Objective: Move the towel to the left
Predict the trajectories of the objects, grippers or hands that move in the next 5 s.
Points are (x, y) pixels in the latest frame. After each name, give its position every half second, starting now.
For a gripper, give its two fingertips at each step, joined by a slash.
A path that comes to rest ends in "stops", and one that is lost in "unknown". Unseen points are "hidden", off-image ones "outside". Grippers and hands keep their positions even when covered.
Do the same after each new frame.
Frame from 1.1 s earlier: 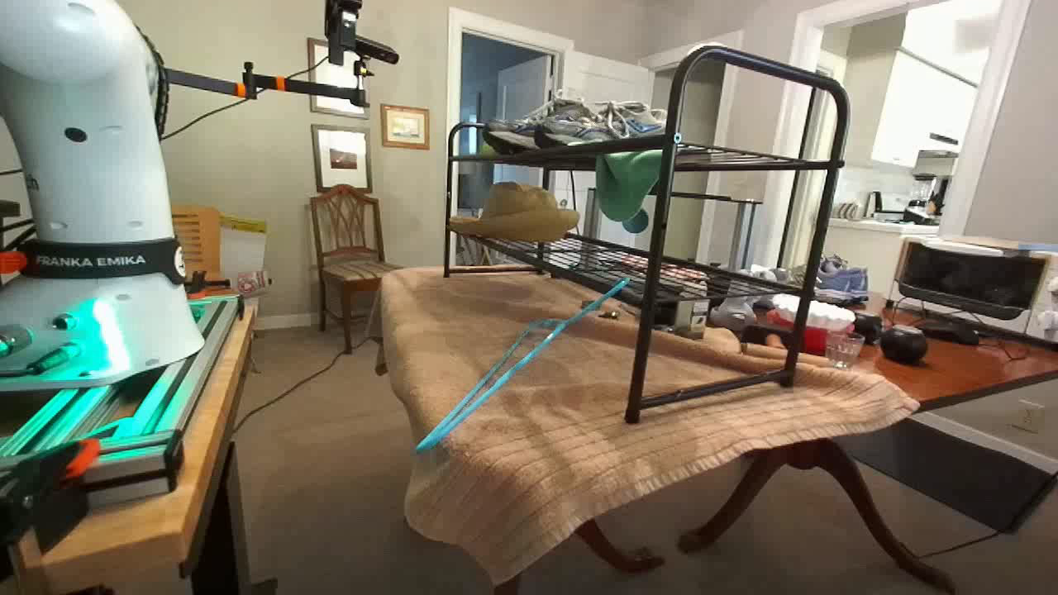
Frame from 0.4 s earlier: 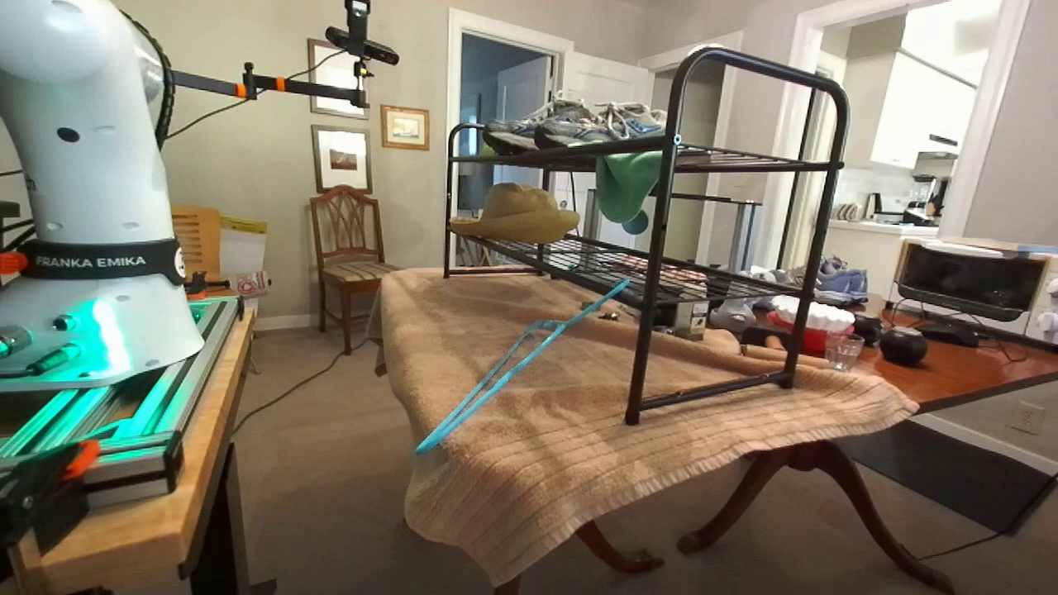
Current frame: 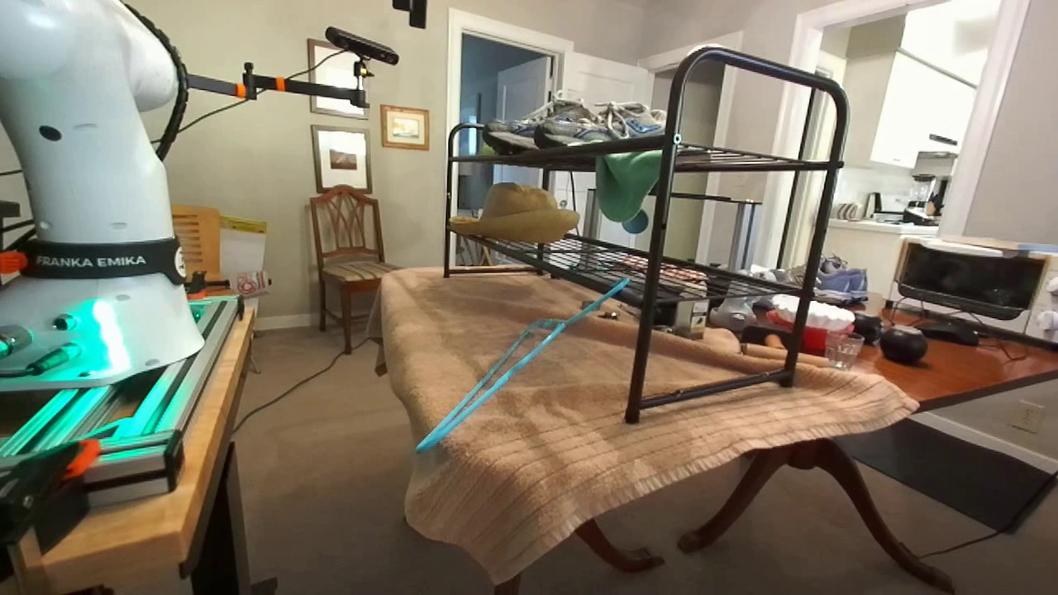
green towel: (630, 175) (630, 175) (630, 175) (630, 175) (630, 175) (630, 175) (630, 175) (630, 176) (630, 176) (629, 168) (622, 134)
gripper: (403, 11)/(416, 29) (497, 27)/(521, 37) (540, 55)/(578, 60) (541, 64)/(585, 69) (542, 67)/(586, 72) (559, 86)/(601, 88) (575, 114)/(613, 111) (588, 140)/(608, 137) (596, 149)/(610, 147) (603, 150)/(605, 149) (605, 101)/(607, 101)

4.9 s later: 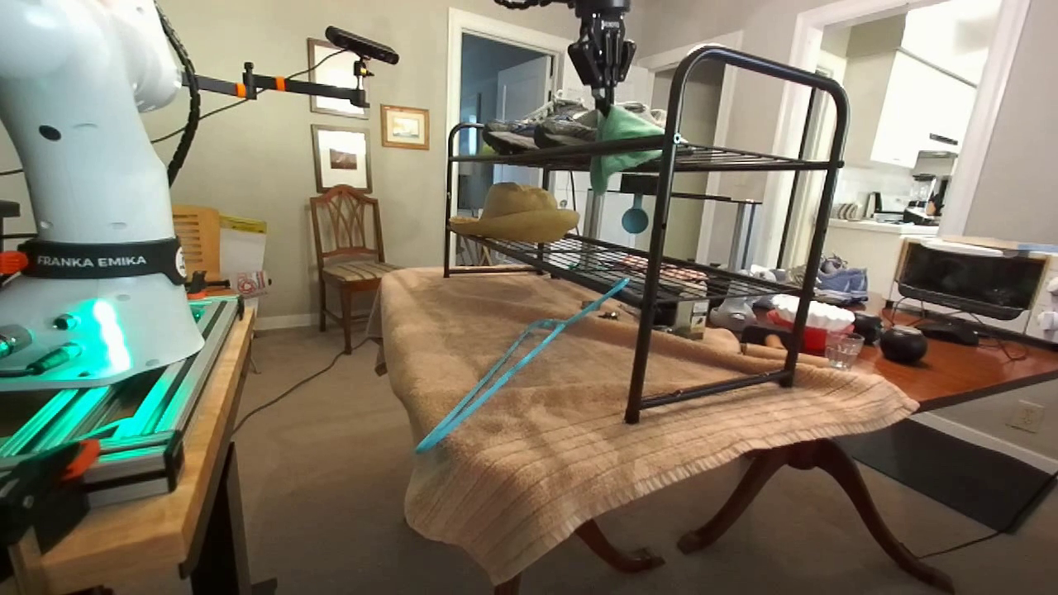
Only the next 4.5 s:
green towel: (623, 145) (614, 66) (580, 46) (543, 60) (529, 84) (518, 104) (511, 122) (505, 132) (496, 142) (494, 144)
gripper: (604, 115)/(606, 114) (609, 25)/(611, 24) (571, 12)/(572, 12) (534, 26)/(535, 26) (520, 57)/(520, 56) (512, 79)/(513, 79) (504, 110)/(505, 107) (515, 90)/(518, 86) (544, 42)/(556, 46) outside/(572, 12)

